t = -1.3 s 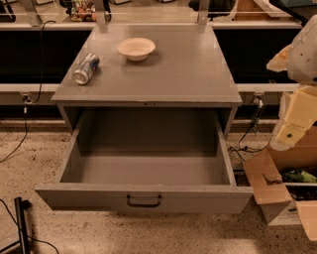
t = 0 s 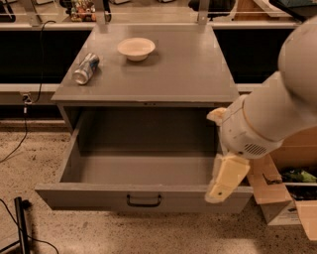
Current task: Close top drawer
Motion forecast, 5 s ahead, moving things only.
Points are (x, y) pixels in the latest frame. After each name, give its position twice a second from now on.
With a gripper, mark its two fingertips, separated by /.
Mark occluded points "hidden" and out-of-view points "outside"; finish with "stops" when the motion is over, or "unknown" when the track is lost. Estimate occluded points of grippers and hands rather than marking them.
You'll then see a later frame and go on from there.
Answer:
grey top drawer: (144, 160) (144, 160) (144, 160) (144, 160) (144, 160) (144, 160) (144, 160) (144, 160) (144, 160) (145, 154) (145, 152)
robot gripper: (208, 117)/(212, 199) (200, 130)/(202, 201) (187, 172)/(188, 208) (180, 213)/(181, 225) (178, 226)/(178, 231) (179, 227)/(179, 232) (181, 231)/(182, 235) (184, 231)/(184, 236) (183, 223)/(183, 228) (178, 212)/(179, 217) (177, 207)/(177, 211)

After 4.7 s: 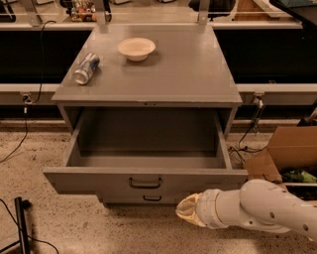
grey top drawer: (145, 152) (145, 152) (145, 150) (146, 147) (146, 144) (146, 143) (146, 139) (147, 135) (147, 131) stops
robot gripper: (177, 209)/(177, 213) (176, 206)/(177, 210) (175, 197)/(175, 202) (172, 187)/(172, 192) (169, 181)/(169, 185) (167, 177)/(167, 182) (165, 169)/(165, 174) (160, 158)/(161, 163) (156, 151)/(157, 155) stops

